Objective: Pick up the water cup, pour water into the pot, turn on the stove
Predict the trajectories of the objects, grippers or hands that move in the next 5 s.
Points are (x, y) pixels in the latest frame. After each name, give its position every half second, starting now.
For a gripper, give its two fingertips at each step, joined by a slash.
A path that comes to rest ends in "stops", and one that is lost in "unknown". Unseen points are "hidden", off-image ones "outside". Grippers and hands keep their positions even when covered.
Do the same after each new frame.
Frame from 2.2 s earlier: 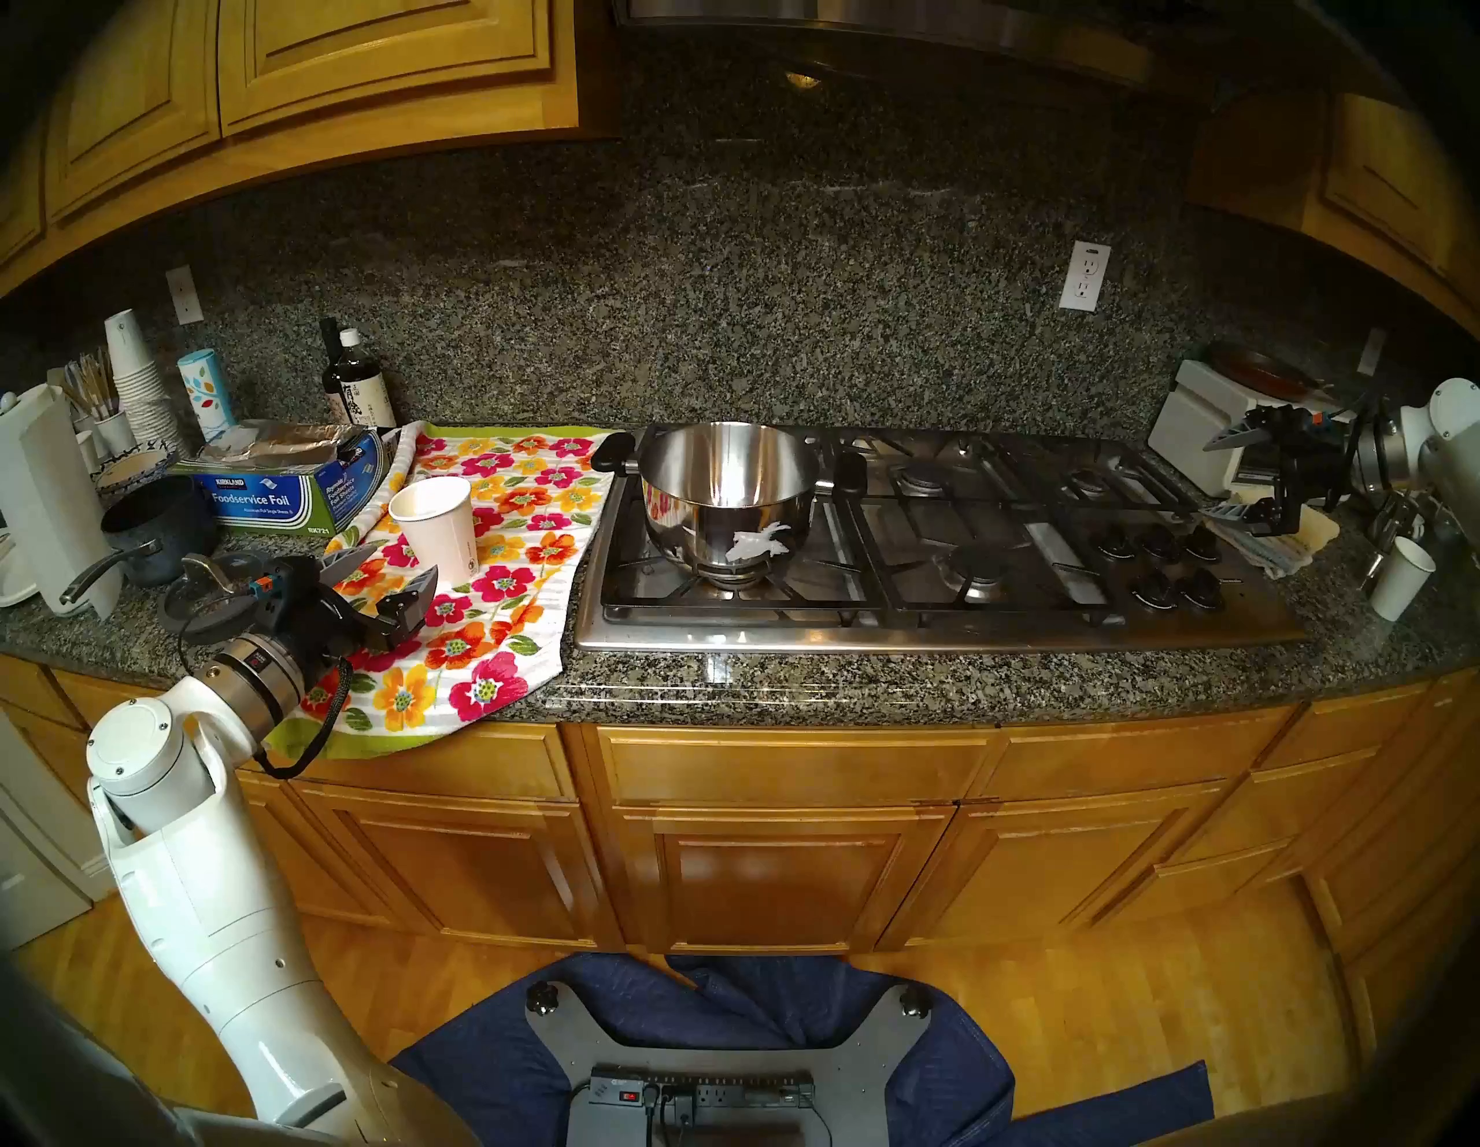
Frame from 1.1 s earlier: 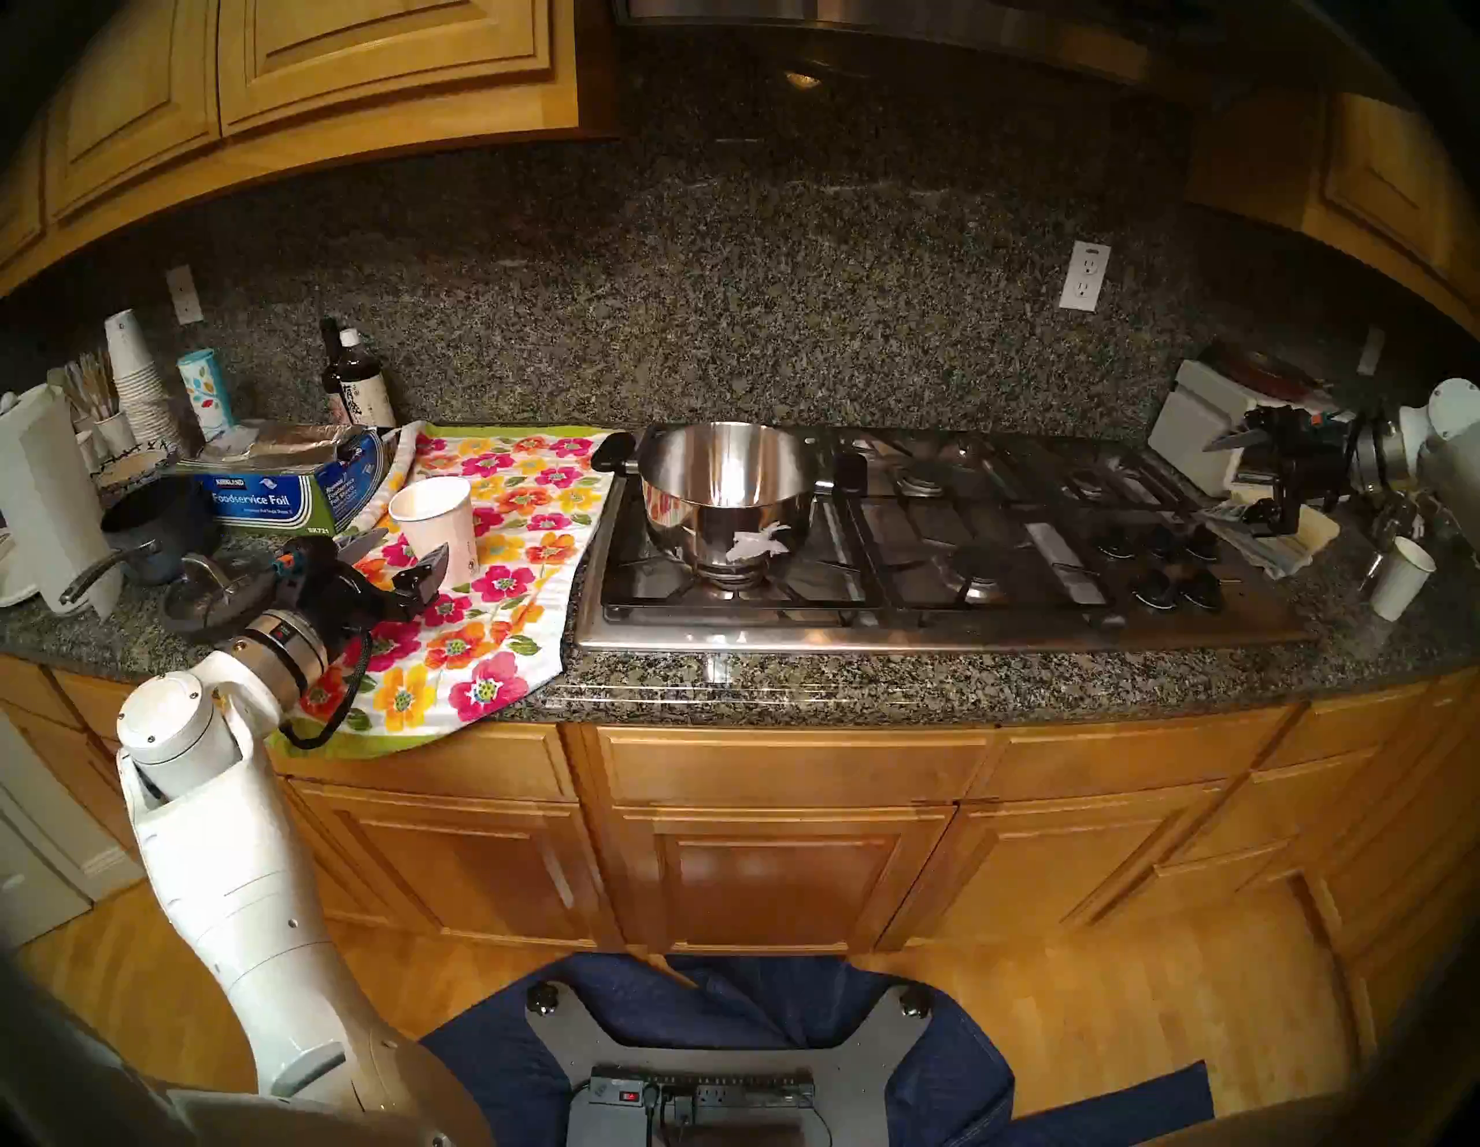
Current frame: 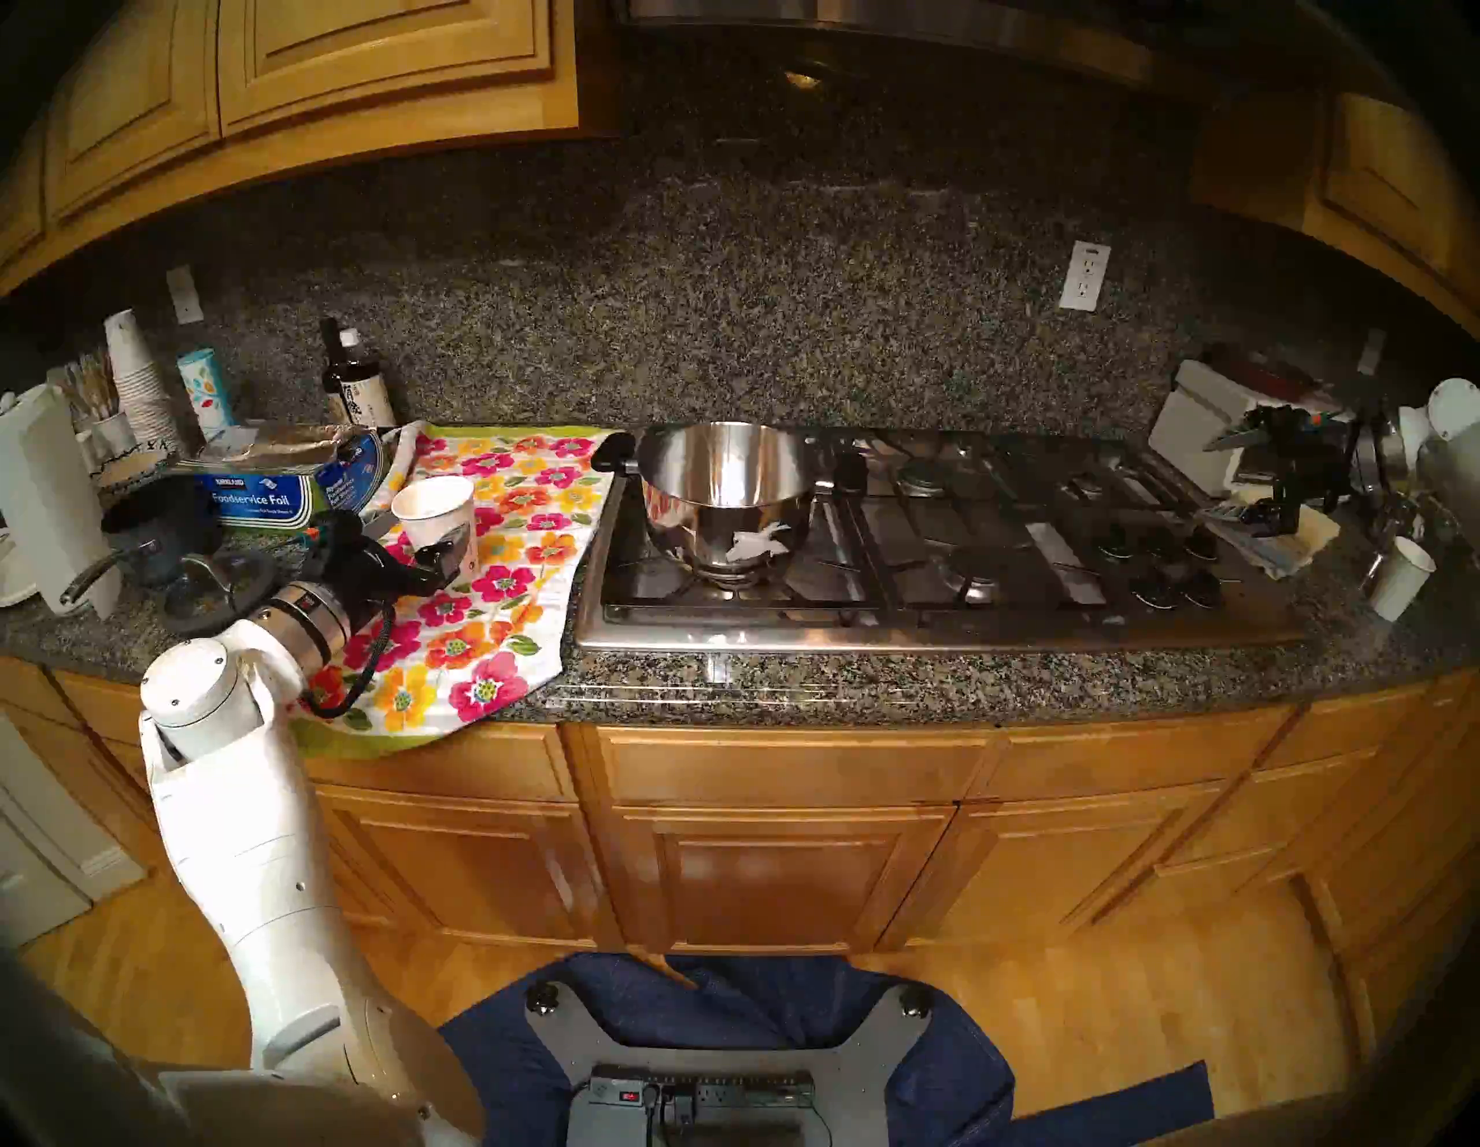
white paper cup: (439, 532) (439, 532) (439, 532) (439, 532) (441, 521) (447, 492) (460, 461) (479, 428) (490, 395) (534, 382) (578, 368)
left gripper: (402, 518)/(465, 530) (409, 518)/(472, 534) (414, 519)/(469, 537) (419, 520)/(470, 540) (423, 508)/(474, 526) (430, 479)/(481, 494) (443, 450)/(493, 464) (460, 421)/(509, 435) (469, 391)/(523, 405) (518, 375)/(565, 394) (567, 358)/(607, 383)

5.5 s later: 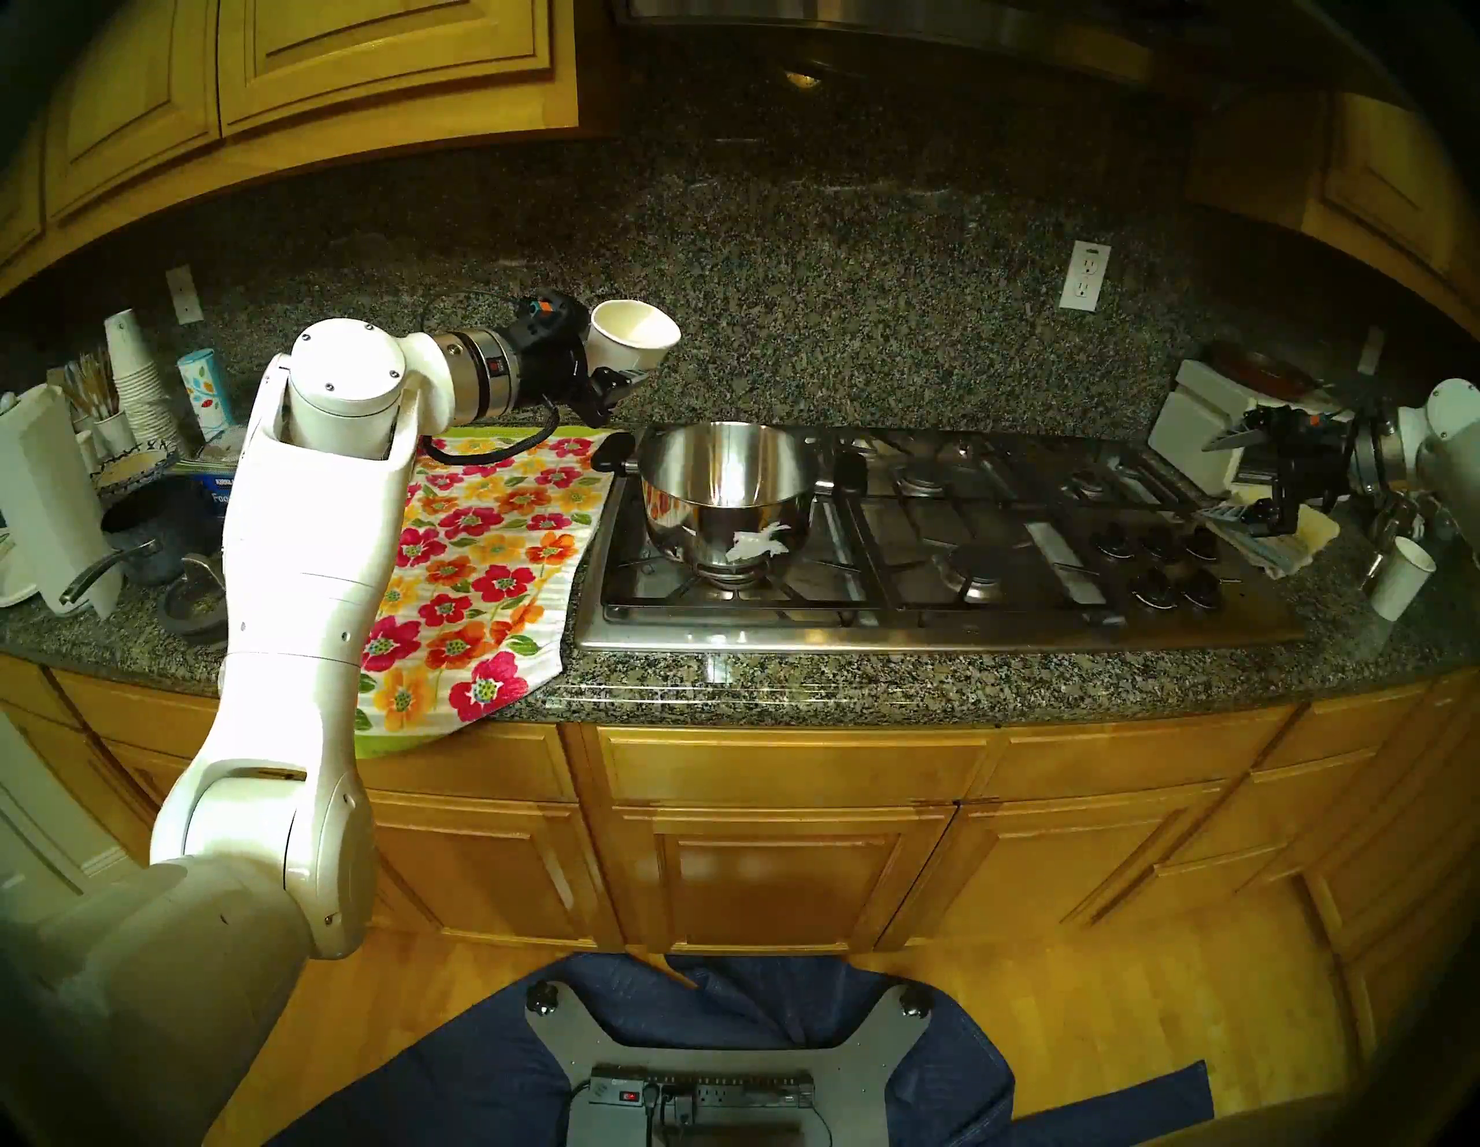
white paper cup: (622, 354) (636, 363) (646, 368) (653, 372) (656, 375) (655, 378) (657, 381) (659, 384) (661, 387) (665, 388) (673, 386)
left gripper: (615, 342)/(650, 372) (631, 350)/(659, 388) (643, 353)/(663, 400) (649, 353)/(664, 407) (652, 352)/(663, 410) (653, 352)/(659, 412) (656, 353)/(658, 417) (659, 354)/(657, 421) (662, 355)/(655, 424) (668, 356)/(656, 424) (680, 356)/(658, 419)

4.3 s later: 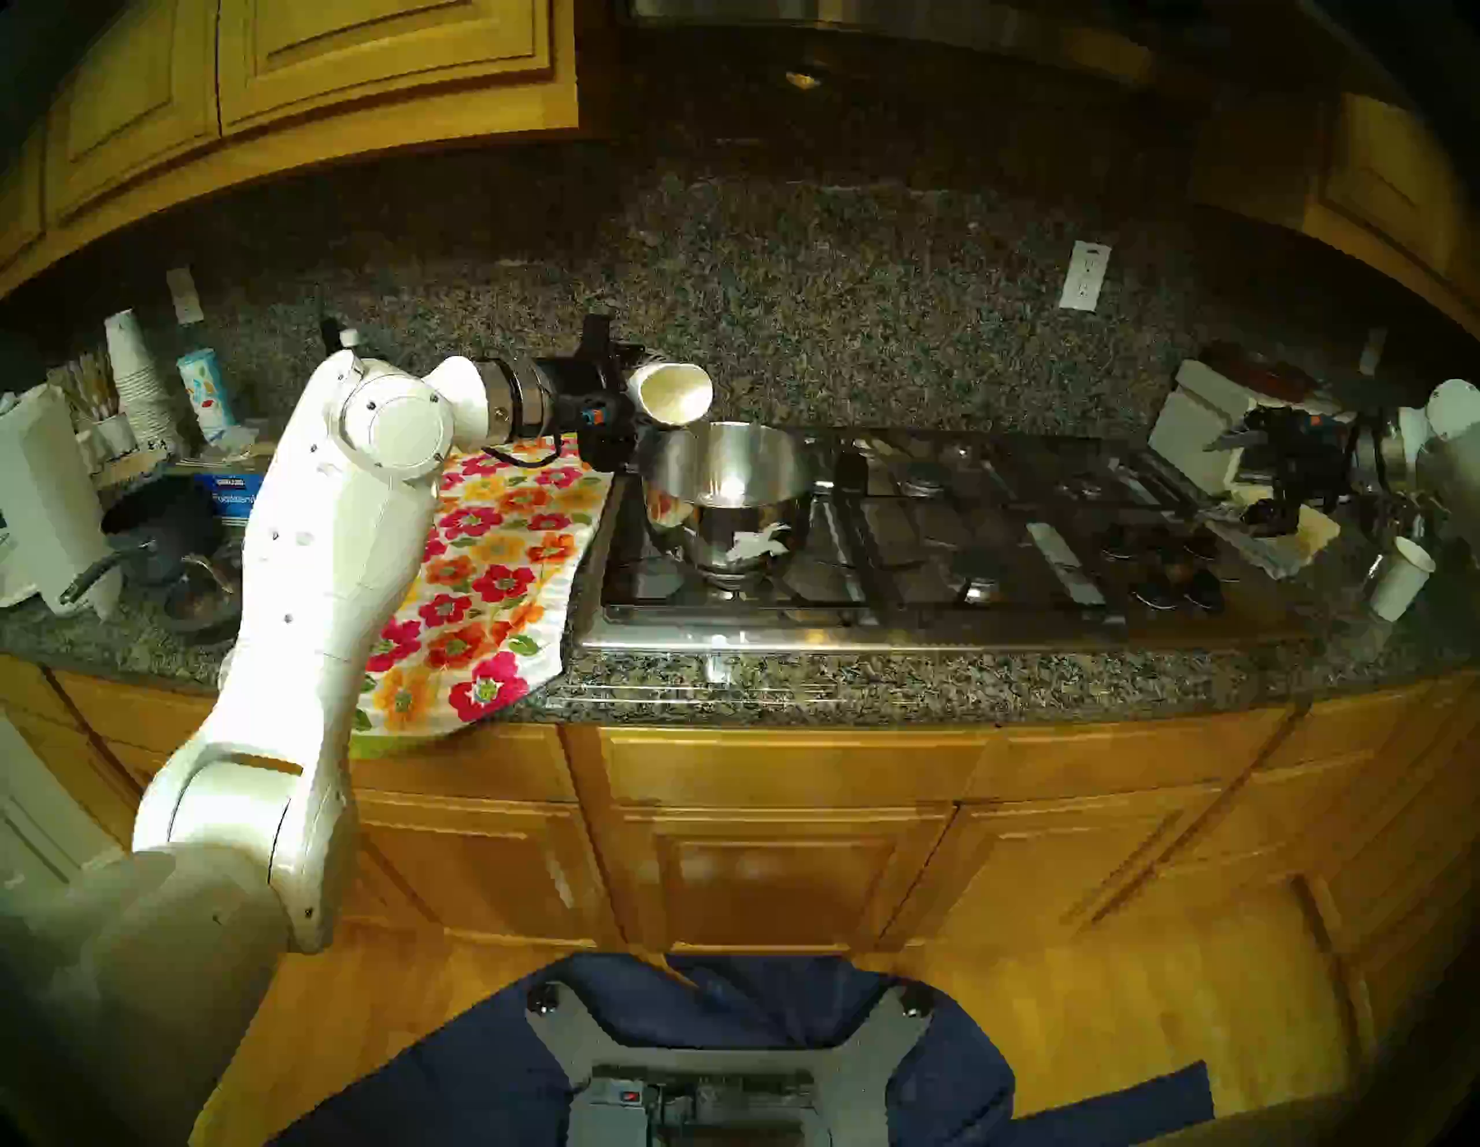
white paper cup: (661, 388) (670, 387) (677, 385) (682, 383) (683, 380) (684, 361) (658, 321) (584, 273) (493, 311) (441, 377) (424, 423)
left gripper: (664, 356)/(654, 426) (675, 356)/(657, 421) (685, 356)/(660, 416) (694, 356)/(662, 409) (697, 355)/(662, 403) (694, 333)/(666, 388) (656, 290)/(651, 353) (567, 241)/(597, 306) (471, 291)/(523, 330) (420, 365)/(476, 385) (403, 412)/(457, 428)

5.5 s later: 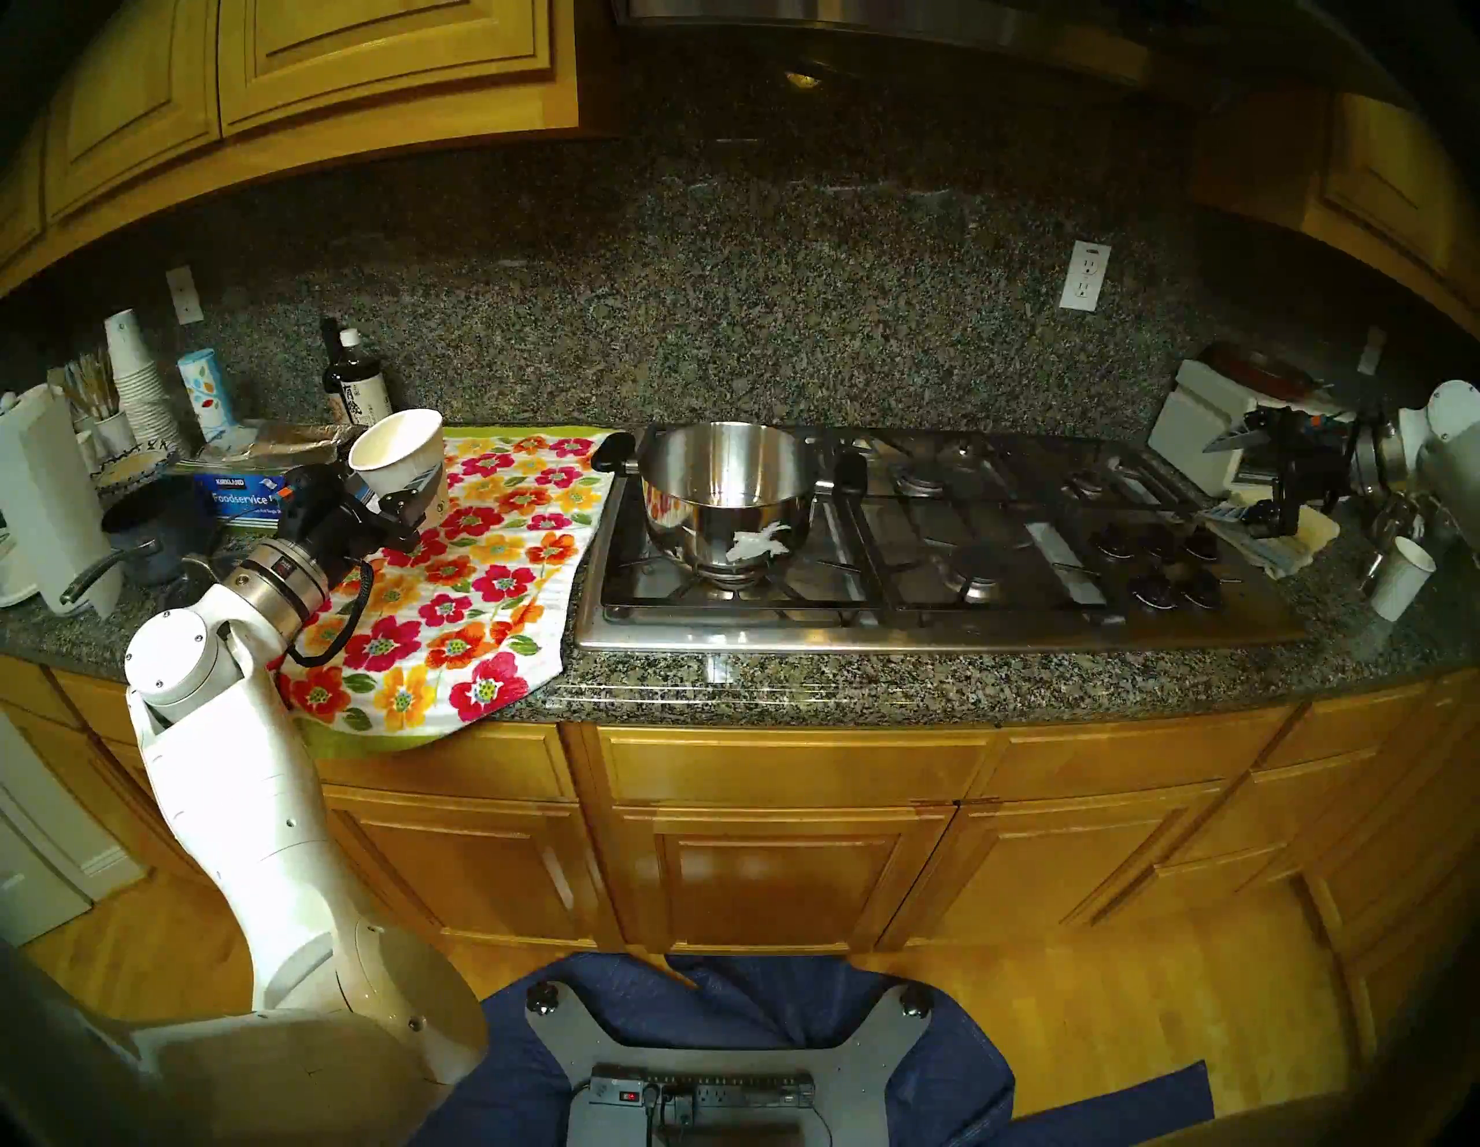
white paper cup: (407, 469) (421, 486) (409, 502) (419, 525) (420, 535) stops
left gripper: (386, 458)/(437, 472) (400, 474)/(453, 488) (391, 488)/(444, 500) (400, 511)/(453, 525) (399, 522)/(459, 538) (395, 530)/(463, 549) (393, 534)/(465, 555) (387, 536)/(460, 557) (381, 540)/(452, 562) (380, 542)/(447, 567) (377, 544)/(442, 572)

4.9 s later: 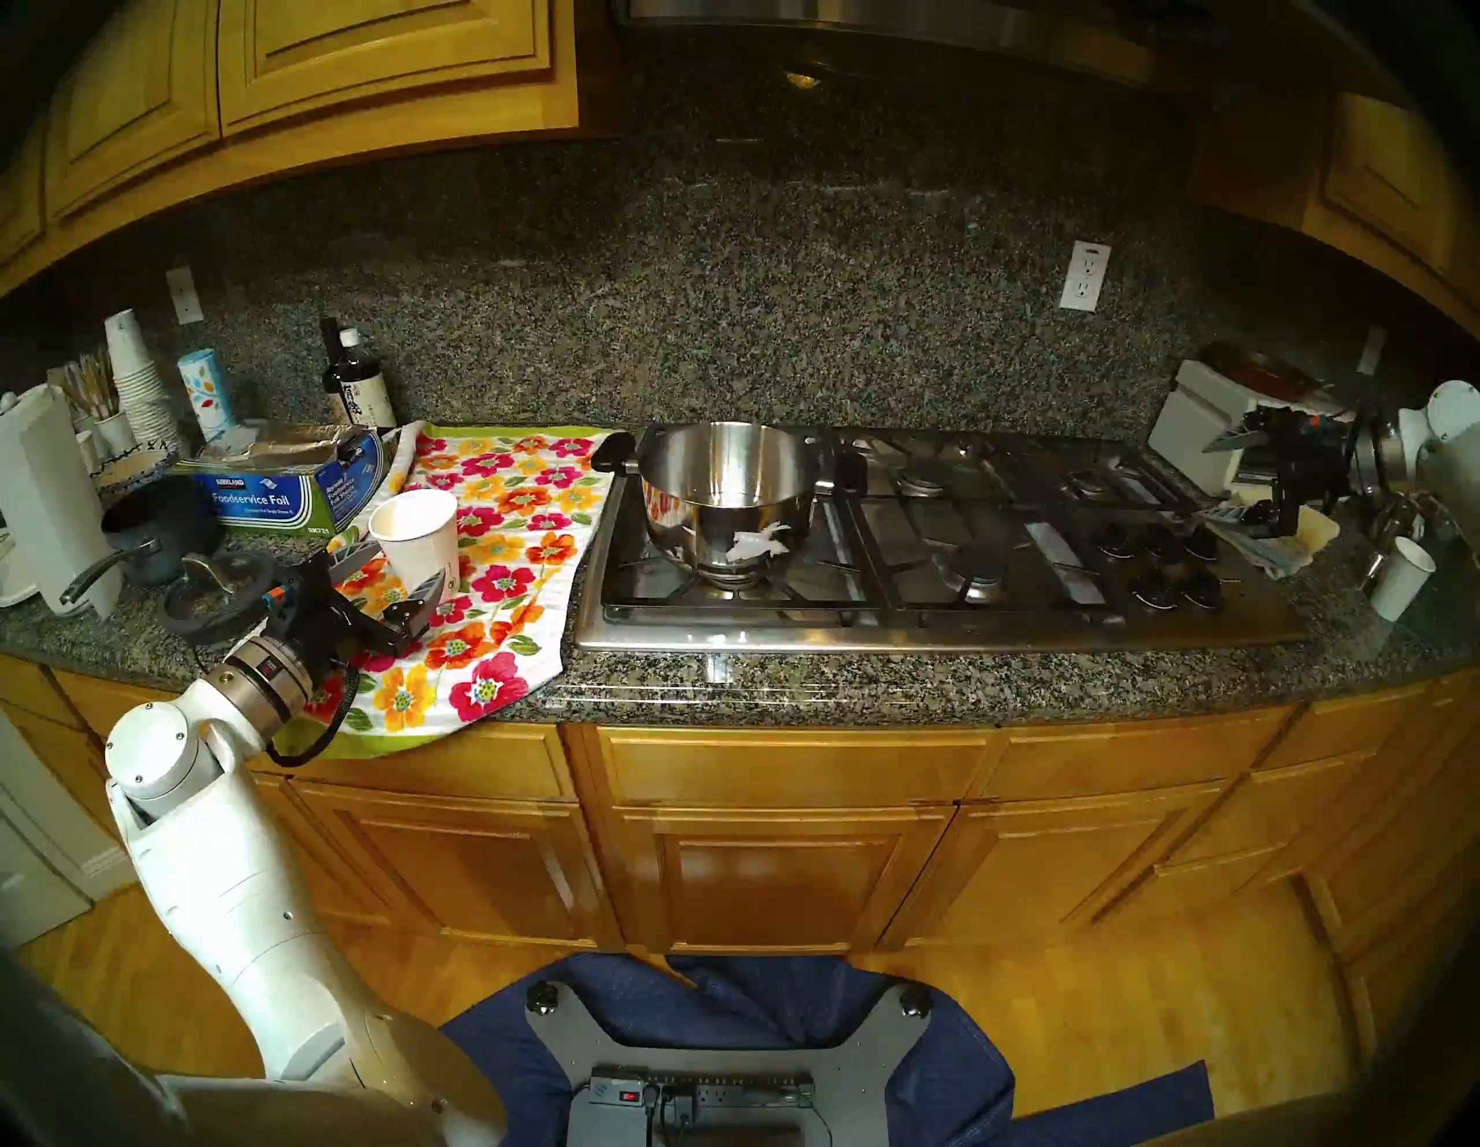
left gripper: (379, 543)/(444, 571) (369, 545)/(434, 576) (358, 543)/(424, 576) (346, 540)/(414, 572) (333, 536)/(404, 568) stops
right gripper: (1205, 449)/(1198, 513) (1205, 449)/(1198, 513) (1205, 449)/(1198, 513) (1205, 449)/(1198, 513) (1205, 449)/(1198, 513) (1203, 442)/(1194, 505) (1199, 432)/(1189, 490) (1194, 426)/(1181, 479) (1186, 441)/(1163, 482) (1182, 470)/(1157, 504) (1187, 492)/(1162, 516)

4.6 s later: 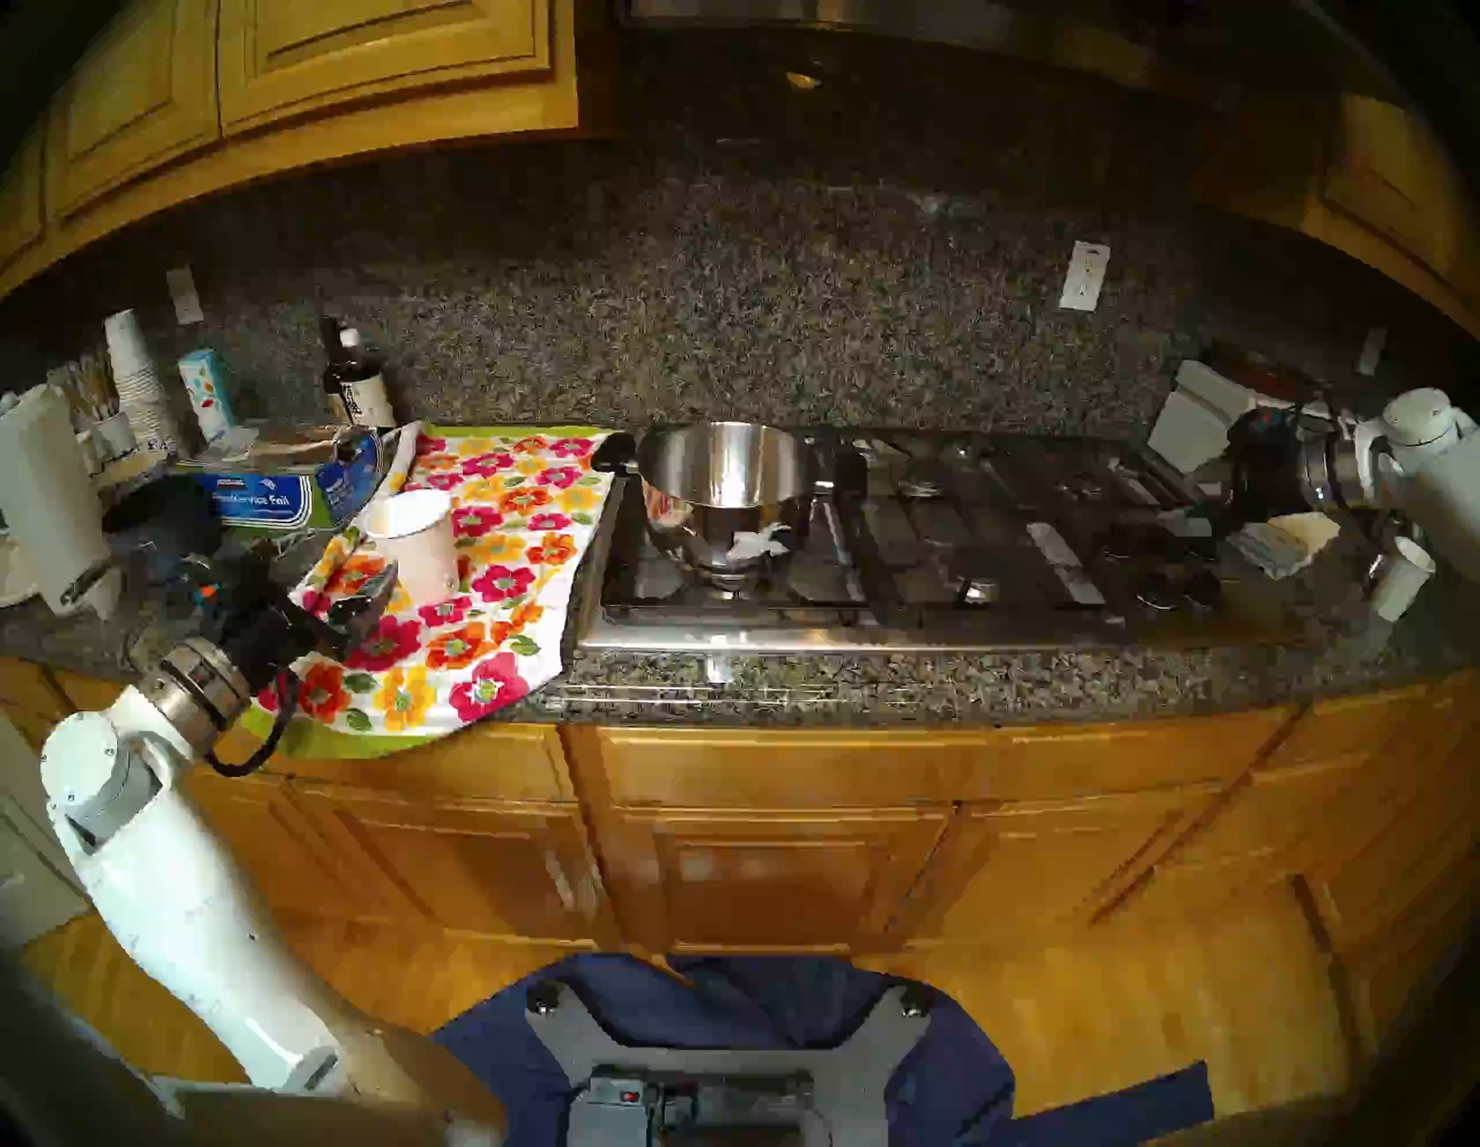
right gripper: (1182, 479)/(1159, 513) (1185, 495)/(1163, 517) (1180, 511)/(1169, 522) (1175, 522)/(1169, 531) (1159, 535)/(1155, 545) (1142, 556)/(1139, 567) (1130, 568)/(1128, 580) (1128, 568)/(1125, 580) (1126, 564)/(1124, 578) (1128, 570)/(1127, 588) (1138, 567)/(1128, 590)

